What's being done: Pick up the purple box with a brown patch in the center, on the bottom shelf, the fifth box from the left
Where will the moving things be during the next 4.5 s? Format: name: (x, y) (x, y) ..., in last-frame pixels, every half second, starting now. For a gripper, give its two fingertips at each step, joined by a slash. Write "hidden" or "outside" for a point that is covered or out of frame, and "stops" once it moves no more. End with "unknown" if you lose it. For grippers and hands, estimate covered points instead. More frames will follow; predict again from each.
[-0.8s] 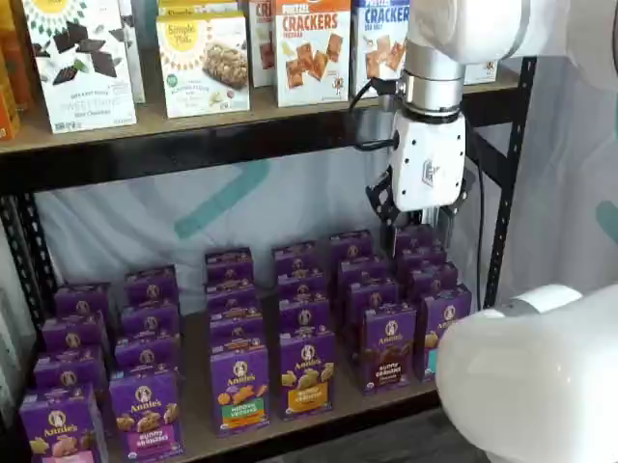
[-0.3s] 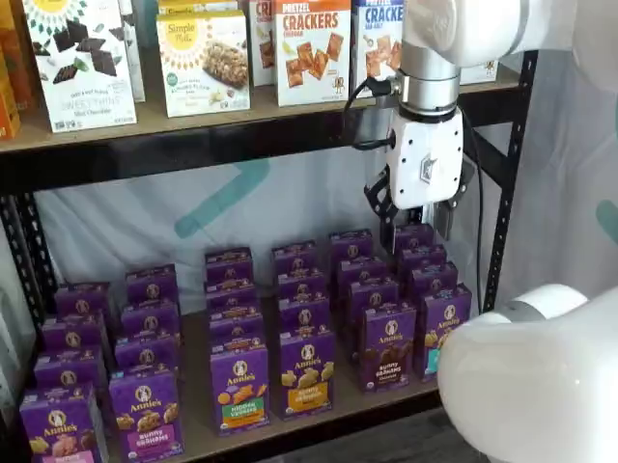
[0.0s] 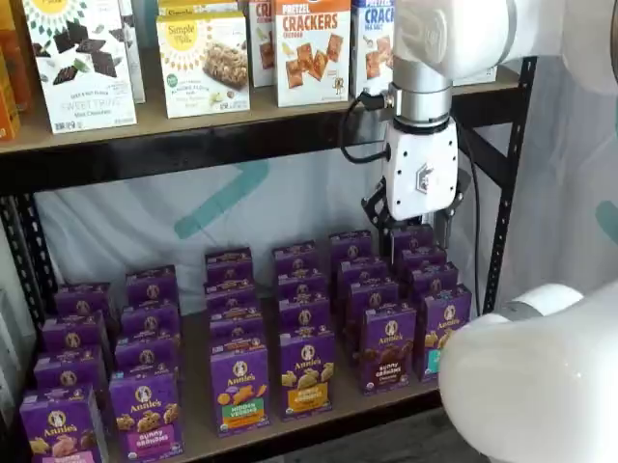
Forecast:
robot gripper: (387, 257)/(445, 249) (391, 275)/(443, 262) (391, 287)/(438, 272) (384, 299)/(430, 286) (379, 311)/(424, 299) (379, 323)/(421, 312) (379, 331)/(419, 320) (378, 331)/(417, 321) stops

